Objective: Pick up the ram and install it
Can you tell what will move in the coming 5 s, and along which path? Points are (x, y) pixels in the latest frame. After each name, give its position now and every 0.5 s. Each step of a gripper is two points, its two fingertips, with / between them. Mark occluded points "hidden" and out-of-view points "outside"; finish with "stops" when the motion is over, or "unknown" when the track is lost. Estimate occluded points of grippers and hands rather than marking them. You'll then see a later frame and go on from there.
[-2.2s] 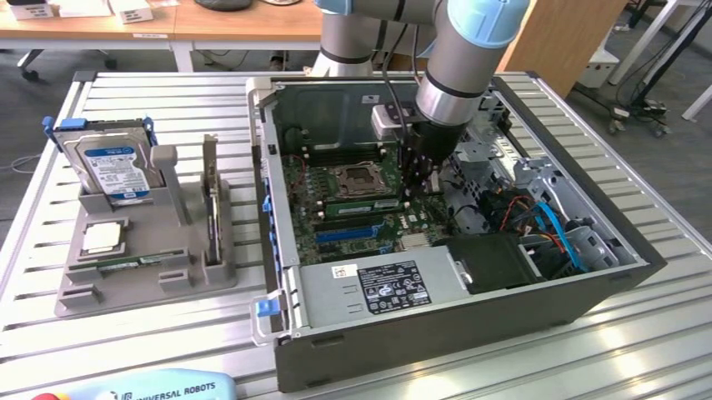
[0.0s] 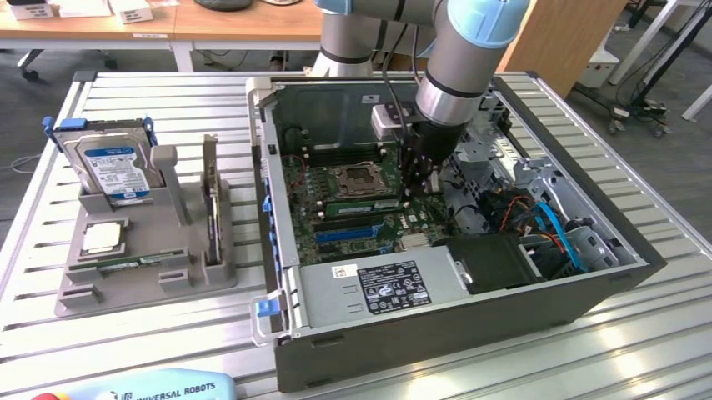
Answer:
gripper: (404, 199)/(404, 199) (405, 197)/(405, 197) (406, 193)/(406, 193) (407, 190)/(407, 190) (407, 189)/(407, 190) (399, 190)/(399, 190) (388, 191)/(388, 191) (376, 191)/(376, 191) (365, 192)/(365, 192) (355, 193)/(355, 193) (353, 193)/(353, 194)

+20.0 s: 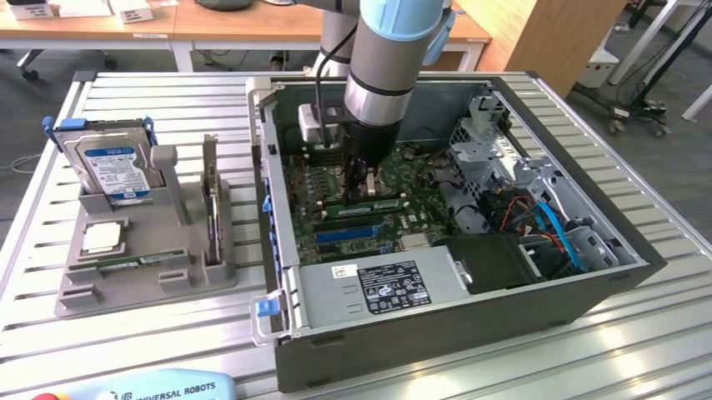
gripper: (350, 202)/(350, 202) (351, 197)/(351, 197) (351, 197)/(351, 197) (353, 196)/(353, 197) (358, 196)/(358, 196) (363, 195)/(363, 195) (368, 195)/(368, 195) (372, 194)/(372, 195) stops

